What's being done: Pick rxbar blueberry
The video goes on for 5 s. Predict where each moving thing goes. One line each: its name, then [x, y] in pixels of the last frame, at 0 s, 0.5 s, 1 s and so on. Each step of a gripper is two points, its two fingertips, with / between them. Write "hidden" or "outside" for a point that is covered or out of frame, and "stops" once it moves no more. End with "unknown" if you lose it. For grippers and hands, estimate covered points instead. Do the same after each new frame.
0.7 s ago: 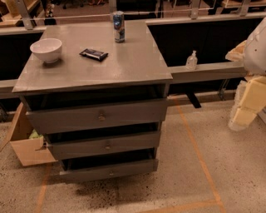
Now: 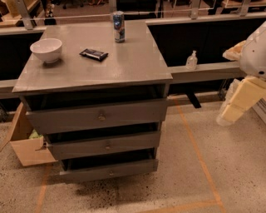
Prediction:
robot gripper: [222, 122]/[224, 55] [184, 96]/[194, 36] [147, 70]/[164, 17] [125, 61]/[146, 17] [104, 52]/[128, 18] [100, 54]/[126, 22] [99, 56]/[125, 27] [100, 59]/[125, 32] [97, 60]/[122, 36] [93, 61]/[117, 38] [88, 61]/[111, 40]

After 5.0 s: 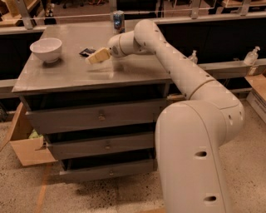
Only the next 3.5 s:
dark blue RXBAR snack bar: [94, 55] [94, 55] [94, 55] [93, 55] [93, 55] [97, 44] [101, 33] [104, 26]
robot gripper: [88, 61]/[111, 40] [87, 63]/[109, 43] [87, 62]/[106, 45] [88, 59]/[103, 47] [91, 55]/[97, 50] [96, 46]/[102, 40] [101, 37]/[107, 30] [105, 31]/[111, 24]

